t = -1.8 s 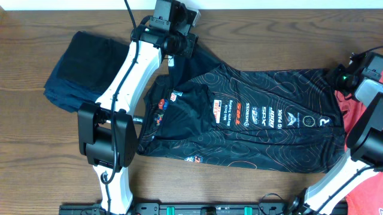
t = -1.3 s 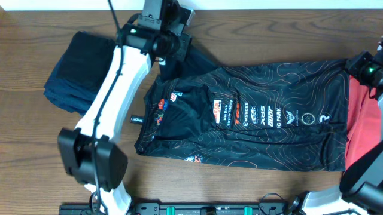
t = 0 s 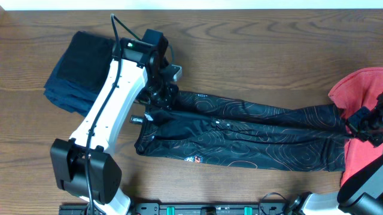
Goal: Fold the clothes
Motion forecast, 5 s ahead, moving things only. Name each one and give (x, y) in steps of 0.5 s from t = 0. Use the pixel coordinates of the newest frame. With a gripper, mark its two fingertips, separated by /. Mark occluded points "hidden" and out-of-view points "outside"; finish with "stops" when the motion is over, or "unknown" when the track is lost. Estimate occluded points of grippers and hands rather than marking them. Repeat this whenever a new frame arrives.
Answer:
black patterned jersey: (236, 133) (237, 134) (237, 134) (237, 134) (233, 134) (223, 134) (213, 133) (213, 133) (211, 133) (215, 134) (217, 133)
robot's left gripper: (168, 109)/(168, 109) (168, 122)/(169, 123) (157, 120)/(172, 123) (157, 108)/(163, 109) (149, 127)/(149, 127) (123, 124)/(125, 124) (132, 120)/(143, 116) (132, 111)/(146, 107) stops
robot's right gripper: (357, 137)/(357, 137) (362, 143)/(362, 143) (360, 139)/(368, 148) (342, 126)/(351, 135) (339, 124)/(348, 133) (336, 122)/(347, 134) (312, 138)/(323, 149) (310, 135)/(316, 141) (308, 144)/(308, 144) (320, 140)/(320, 140) (316, 130)/(326, 141)

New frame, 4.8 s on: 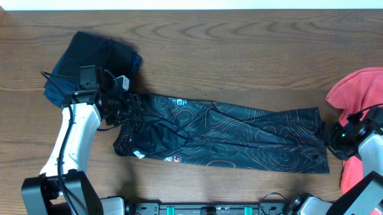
black patterned jersey: (216, 134) (217, 132) (219, 130) (221, 128) (217, 127) (202, 126) stops
robot's left gripper: (133, 113)/(147, 109) (133, 117)/(147, 113) (133, 117)/(147, 113) (156, 118)/(158, 118) (154, 130)/(154, 130) (129, 126)/(130, 125) (129, 126)/(130, 125) (129, 126)/(130, 126) (129, 126)/(130, 126) (134, 114)/(148, 110) (139, 105)/(153, 101)
robot's right gripper: (317, 133)/(328, 144) (318, 139)/(318, 139) (313, 118)/(313, 118) (312, 111)/(312, 113) (323, 118)/(324, 120) (316, 119)/(323, 126) (296, 119)/(305, 125) (289, 122)/(295, 126) (293, 126)/(293, 126) (310, 120)/(310, 120) (293, 118)/(293, 118)

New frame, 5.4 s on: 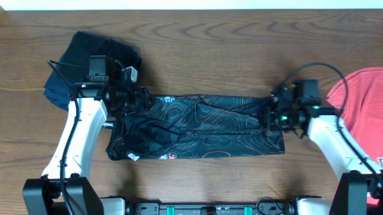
robot's right gripper: (259, 120)/(259, 120) (238, 119)/(245, 119) (259, 117)/(266, 118) (246, 130)/(254, 131) (237, 141)/(237, 141) (233, 136)/(241, 134) (262, 120)/(271, 122) (261, 117)/(264, 118) (243, 97)/(246, 98) (245, 105)/(250, 109) (235, 141)/(237, 141)

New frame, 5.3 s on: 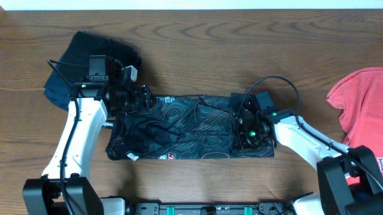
black patterned jersey: (190, 127) (190, 127) (190, 127) (190, 126) (199, 126) (215, 124) (203, 126) stops
robot's left gripper: (138, 105)/(155, 100) (138, 108)/(156, 103) (133, 105)/(159, 99) (130, 104)/(156, 100) stops
robot's right gripper: (233, 146)/(233, 146) (256, 120)/(267, 122) (262, 126)/(272, 131) (260, 123)/(262, 124) (278, 120)/(278, 120) (271, 118)/(271, 118) (232, 119)/(232, 119) (211, 124)/(220, 123) (246, 123)/(247, 123) (213, 149)/(213, 149) (243, 128)/(243, 128)

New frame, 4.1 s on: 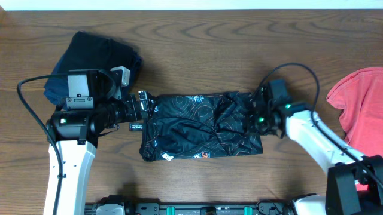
robot's left gripper: (130, 103)/(156, 100) (130, 103)/(156, 100) (130, 103)/(156, 100) (130, 103)/(156, 100) (130, 102)/(156, 100) (130, 102)/(156, 100) (130, 103)/(157, 101) (131, 115)/(157, 111) (134, 130)/(159, 125) (136, 129)/(159, 126) (157, 124)/(174, 122)
robot's right gripper: (241, 128)/(242, 129) (210, 143)/(210, 143) (246, 132)/(246, 132) (213, 156)/(213, 156) (238, 116)/(238, 116) (196, 104)/(196, 104) (225, 124)/(226, 124) (217, 149)/(217, 149) (217, 123)/(218, 123) (245, 114)/(246, 114) (245, 113)/(246, 113)

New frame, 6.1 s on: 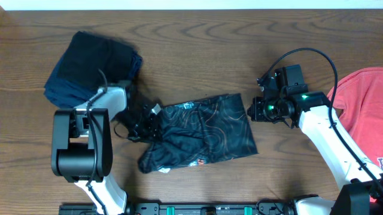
robot's left gripper: (160, 142)/(160, 142) (152, 119)/(153, 119) (199, 122)/(201, 122) (204, 130)/(222, 133) (184, 110)/(207, 112) (175, 103)/(194, 111) (200, 119)/(201, 119) (225, 134)/(235, 138) (196, 132)/(212, 135) (222, 151)/(222, 151) (221, 148)/(224, 149)
robot's right gripper: (248, 112)/(249, 112) (255, 110)/(256, 110) (255, 110)/(256, 110) (255, 109)/(257, 110) (250, 110)/(254, 110) (247, 111)/(252, 110) (248, 111)/(252, 110) (248, 111)/(255, 111) (241, 116)/(248, 115) (244, 116)/(252, 115) (244, 119)/(253, 119)

